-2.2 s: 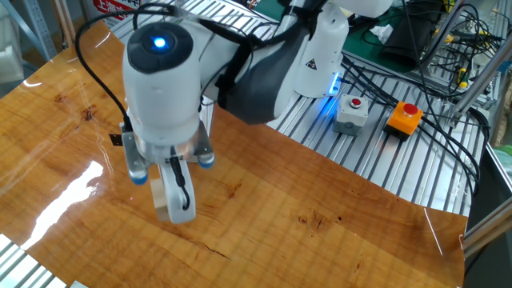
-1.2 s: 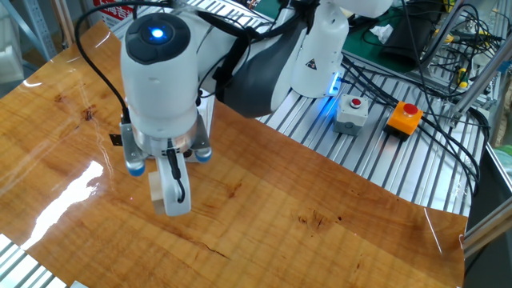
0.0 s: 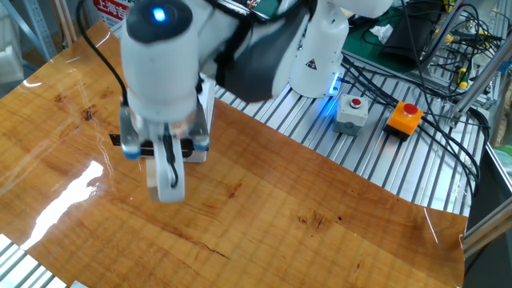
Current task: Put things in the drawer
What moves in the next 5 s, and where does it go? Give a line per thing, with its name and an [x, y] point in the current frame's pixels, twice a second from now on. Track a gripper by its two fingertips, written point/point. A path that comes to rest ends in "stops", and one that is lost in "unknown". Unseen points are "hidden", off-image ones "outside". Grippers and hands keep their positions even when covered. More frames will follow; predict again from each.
light wooden block: [162, 180] [160, 158] [160, 137] [163, 125] [162, 117] [162, 115] [162, 115] [162, 114] [163, 112] [162, 110] [159, 108]
gripper: [166, 166]/[169, 191] [161, 142]/[165, 166] [159, 119]/[163, 142] [162, 109]/[166, 131] [161, 101]/[165, 122] [162, 100]/[164, 122] [163, 100]/[164, 122] [163, 99]/[163, 121] [165, 96]/[165, 118] [164, 95]/[164, 116] [161, 94]/[160, 115]

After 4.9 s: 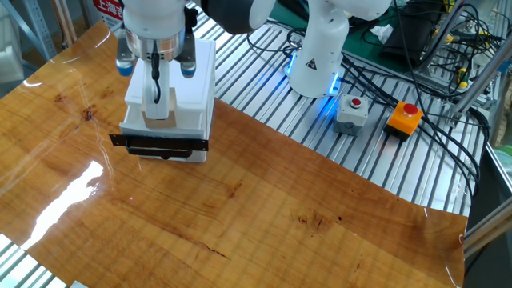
light wooden block: [159, 108] [158, 108] [157, 108] [156, 109] [156, 109] [157, 108] [157, 109] [156, 111] [156, 113] [157, 114] [157, 121]

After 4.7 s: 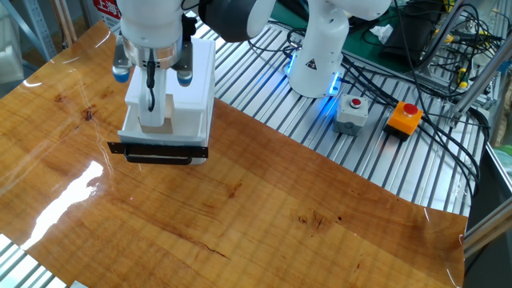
light wooden block: [156, 114] [158, 126] [156, 125] [153, 124] stops
gripper: [159, 100]/[158, 121] [159, 100]/[158, 121] [159, 97]/[157, 124] [158, 91]/[160, 124] [158, 91]/[160, 124] [158, 91]/[160, 124] [158, 91]/[160, 124] [162, 97]/[162, 97] [181, 103]/[181, 103] [190, 117]/[190, 117] [183, 130]/[183, 130]

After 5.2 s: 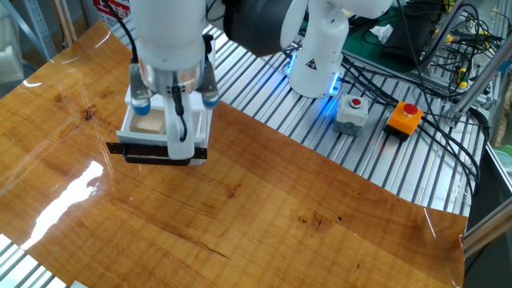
light wooden block: [150, 123] [150, 123] [150, 123] [150, 123] [150, 123] [150, 123] [150, 123] [150, 121] [151, 116] [153, 106] hidden
white drawer with black handle: [163, 124] [163, 124] [163, 124] [163, 124] [163, 124] [163, 124] [163, 124] [164, 121] [166, 117] [168, 106] [169, 102]
gripper: [178, 141]/[178, 141] [174, 151]/[174, 151] [171, 158]/[171, 158] [169, 166]/[169, 166] [168, 166]/[168, 166] [169, 165]/[169, 165] [167, 160]/[167, 160] [168, 151]/[168, 151] [167, 142]/[167, 142] [167, 135]/[167, 135] [170, 127]/[170, 127]

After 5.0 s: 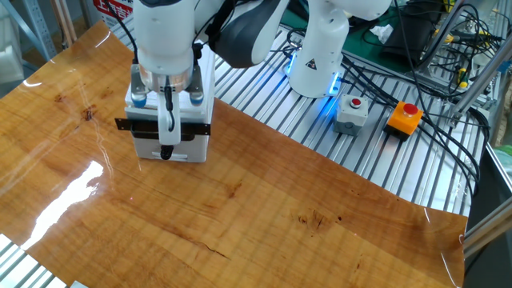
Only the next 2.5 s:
gripper: [170, 128]/[170, 128] [172, 123]/[172, 123] [172, 119]/[172, 119] [173, 116]/[173, 116] [175, 110]/[175, 111] [179, 100]/[179, 100]

